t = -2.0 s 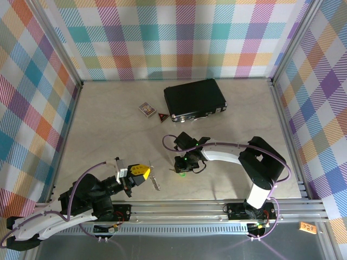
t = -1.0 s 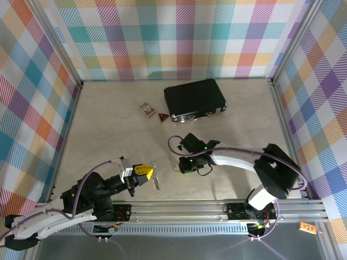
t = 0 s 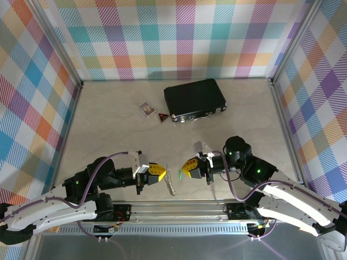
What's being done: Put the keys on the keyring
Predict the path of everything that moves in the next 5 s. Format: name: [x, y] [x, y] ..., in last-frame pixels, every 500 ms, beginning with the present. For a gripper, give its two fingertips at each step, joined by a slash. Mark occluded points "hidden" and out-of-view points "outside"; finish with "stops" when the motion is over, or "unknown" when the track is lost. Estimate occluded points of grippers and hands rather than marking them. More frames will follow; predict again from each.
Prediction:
key with green tag: [180, 173] [178, 176] [173, 174] [173, 171] stops
robot's right gripper: [183, 170]/[183, 170] [179, 173]/[179, 173] [176, 171]/[176, 170] [175, 168]/[175, 168] stops

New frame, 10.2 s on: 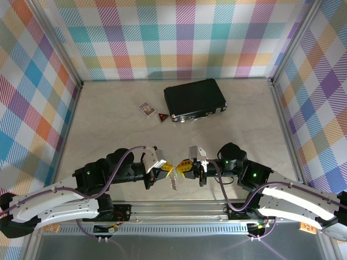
robot's left gripper: [173, 168]/[173, 168] [173, 167]/[173, 167] [172, 167]/[172, 167] [172, 167]/[172, 167] [172, 167]/[172, 167] [172, 167]/[172, 167] [173, 168]/[173, 168] [173, 166]/[173, 166] [175, 164]/[175, 164] [174, 161]/[174, 161] [172, 166]/[172, 166]
robot's right gripper: [177, 170]/[177, 170] [177, 170]/[177, 170] [177, 171]/[177, 171] [177, 169]/[177, 169] [177, 169]/[177, 169] [177, 169]/[177, 168] [177, 169]/[177, 169] [177, 169]/[177, 168] [178, 169]/[178, 168] [178, 171]/[178, 168] [185, 172]/[186, 164]

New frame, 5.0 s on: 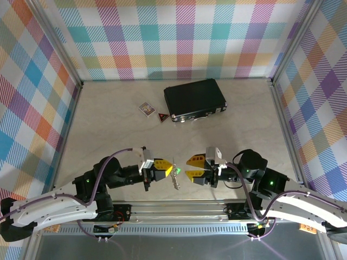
metal keyring holder: [175, 175] [174, 176] [173, 178] [172, 178] [177, 174] [180, 179] [179, 184] stops
key with green tag: [177, 171] [177, 173] [177, 176] [177, 177] [181, 175] [183, 179] [183, 181] stops
robot's left gripper: [172, 166]/[172, 166] [172, 168]/[172, 168] [172, 168]/[172, 168] [172, 168]/[172, 168] [168, 165]/[170, 171] [174, 172]/[176, 179] [175, 173]/[176, 179] [179, 172]/[180, 178] [180, 173]/[180, 176] [176, 169]/[177, 175] [178, 170]/[179, 177]
robot's right gripper: [185, 172]/[186, 164] [177, 173]/[177, 163] [174, 171]/[175, 165] [175, 169]/[175, 169] [180, 167]/[180, 167] [182, 172]/[182, 172] [184, 174]/[184, 174] [183, 176]/[183, 176] stops

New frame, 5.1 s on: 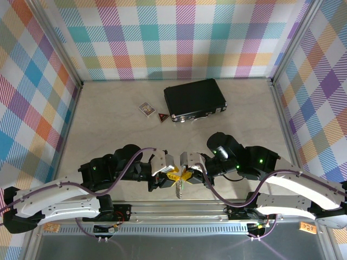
metal keyring holder: [180, 184] [179, 183] [177, 181] [176, 179] [175, 178] [174, 176] [171, 172] [176, 175] [173, 176] [177, 177] [178, 179]
key with green tag: [183, 183] [182, 183] [181, 178] [179, 173] [178, 172] [177, 172] [176, 174] [178, 174] [179, 172] [180, 174] [181, 177]
robot's left gripper: [178, 171]/[179, 177] [179, 176]/[179, 176] [177, 173]/[177, 173] [174, 168]/[174, 168] [173, 167]/[173, 167] [172, 167]/[172, 167] [172, 167]/[172, 167] [172, 167]/[172, 167] [172, 164]/[173, 169] [175, 167]/[176, 172] [176, 171]/[176, 171]
robot's right gripper: [183, 178]/[183, 178] [183, 178]/[183, 177] [180, 180]/[180, 173] [178, 177]/[178, 172] [178, 179]/[178, 168] [177, 174]/[177, 161] [174, 169]/[174, 165] [174, 167]/[174, 166] [177, 166]/[177, 166] [178, 171]/[178, 171] [178, 173]/[178, 173]

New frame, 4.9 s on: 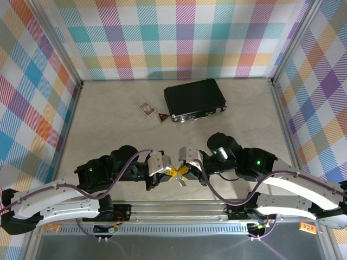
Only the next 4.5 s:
metal keyring holder: [179, 177] [176, 184] [174, 186] [175, 180] [175, 178] [176, 178] [177, 177] [178, 178] [180, 181] [179, 176]

